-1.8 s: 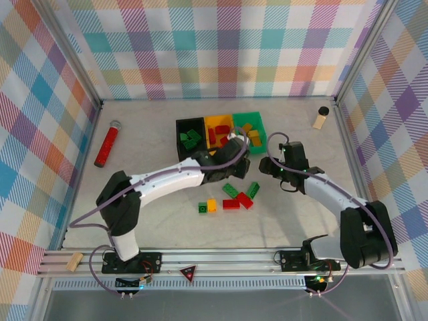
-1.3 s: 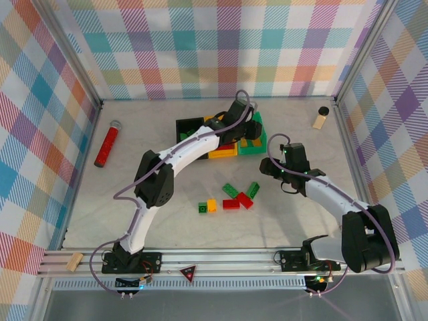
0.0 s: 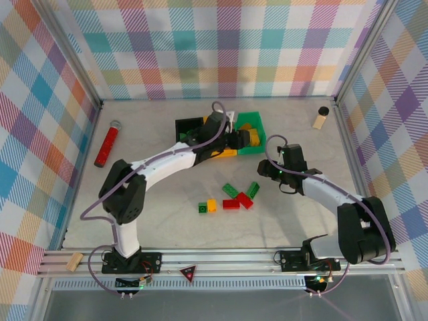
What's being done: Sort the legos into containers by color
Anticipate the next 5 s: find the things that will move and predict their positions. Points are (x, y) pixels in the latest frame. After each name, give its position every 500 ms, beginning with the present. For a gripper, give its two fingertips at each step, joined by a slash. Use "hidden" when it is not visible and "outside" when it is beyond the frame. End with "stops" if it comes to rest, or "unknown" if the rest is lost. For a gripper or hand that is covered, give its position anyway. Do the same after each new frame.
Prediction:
long green lego brick: (253, 190) (253, 190) (253, 190) (248, 183) (242, 175) (237, 166) (208, 143) (191, 137) (189, 142) stops
robot's left gripper: (237, 136)/(248, 136) (208, 172)/(219, 173) (194, 182)/(205, 183) (188, 185)/(199, 186) (173, 187)/(186, 186) (164, 191)/(175, 188) (167, 199)/(178, 196) (173, 205)/(188, 202) (187, 207)/(200, 206) (190, 208)/(203, 208) (199, 207)/(212, 208)
robot's right gripper: (261, 168)/(273, 171) (259, 171)/(272, 175) (257, 175)/(269, 180) (245, 184)/(259, 188) (245, 188)/(253, 190) (238, 171)/(243, 172) (203, 137)/(208, 138) (189, 132)/(199, 131) (204, 151)/(215, 149) (223, 168)/(234, 166) (227, 169)/(238, 167)

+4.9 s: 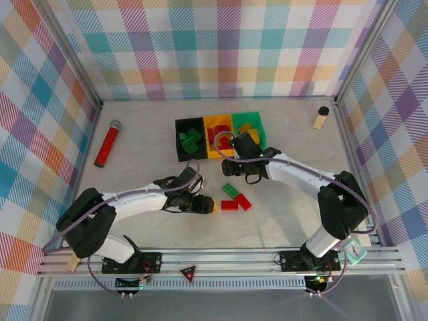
robot's left gripper: (198, 208)/(211, 209) (194, 204)/(206, 205) (180, 206)/(198, 207) (186, 207)/(195, 207) (192, 189)/(199, 189) (194, 153)/(201, 153) (185, 143)/(200, 143) (175, 164)/(190, 163) (170, 181)/(185, 179) (170, 185)/(184, 183) (170, 187)/(184, 184)
robot's right gripper: (226, 168)/(237, 166) (229, 170)/(241, 168) (229, 170)/(241, 168) (230, 170)/(242, 168) (231, 170)/(243, 168) (238, 177)/(250, 176) (237, 184)/(249, 183) (218, 204)/(230, 201) (204, 205)/(216, 200) (206, 204)/(218, 199) (207, 203)/(214, 199)

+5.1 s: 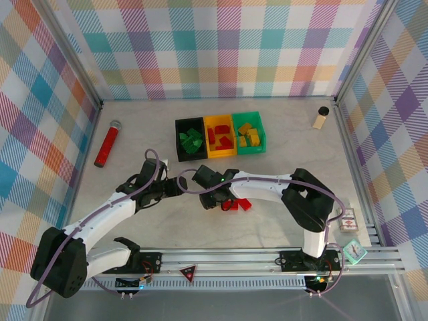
robot's left gripper: (170, 187)/(184, 185) (178, 193)/(192, 191) (188, 199)/(202, 198) (190, 197)/(204, 196) (188, 195)/(202, 195) (186, 193)/(201, 192) (181, 191)/(195, 189) (176, 192)/(191, 191) stops
robot's right gripper: (207, 202)/(214, 198) (226, 160)/(234, 157) (240, 133)/(249, 133) (244, 131)/(255, 132) (243, 145)/(255, 146) (239, 182)/(250, 180) (241, 195)/(253, 193) (241, 199)/(253, 195) (239, 205)/(251, 201) (243, 200)/(249, 198) (220, 161)/(227, 160)

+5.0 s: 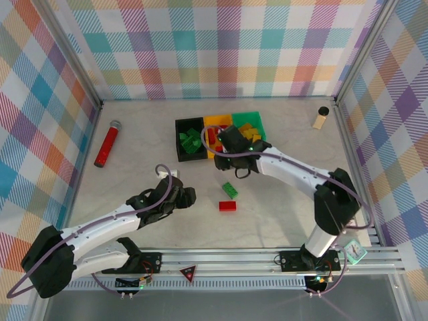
robot's left gripper: (177, 195)/(192, 193) (181, 202)/(195, 201) (194, 205)/(207, 206) (212, 203)/(226, 209) (219, 206)/(237, 212) (219, 206)/(237, 211) (219, 206)/(234, 210) (219, 205)/(234, 210) (222, 182)/(238, 187) (213, 133)/(229, 134) (216, 131)/(231, 132)
robot's right gripper: (220, 160)/(226, 159) (212, 132)/(220, 132) (216, 139)/(228, 138) (236, 164)/(249, 162) (247, 175)/(262, 172) (247, 172)/(261, 170) (246, 174)/(260, 171) (246, 174)/(260, 172) (247, 174)/(261, 172) (244, 175)/(258, 173) (236, 184)/(249, 183)

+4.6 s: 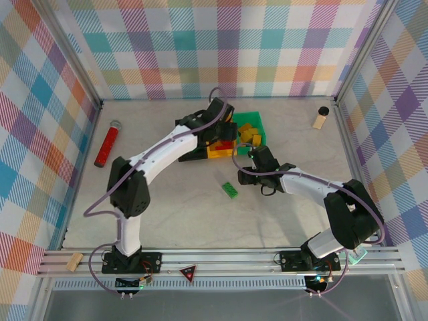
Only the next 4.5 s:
long green lego brick: (230, 191) (230, 191) hidden hidden (191, 144) stops
robot's left gripper: (216, 130)/(232, 131) (214, 132)/(231, 132) (205, 140)/(225, 141) (175, 157)/(197, 158) (154, 178)/(176, 176) (141, 182)/(167, 178) (125, 173)/(151, 167) (119, 169)/(143, 164) (136, 164)/(158, 162) (138, 159)/(160, 158)
robot's right gripper: (242, 176)/(256, 175) (234, 186)/(247, 184) (228, 195)/(240, 192) (224, 187)/(229, 186) (194, 149)/(200, 148) (186, 138)/(198, 135) (222, 145)/(237, 140) (287, 158)/(313, 160) (287, 159)/(309, 161) (283, 156)/(305, 156)

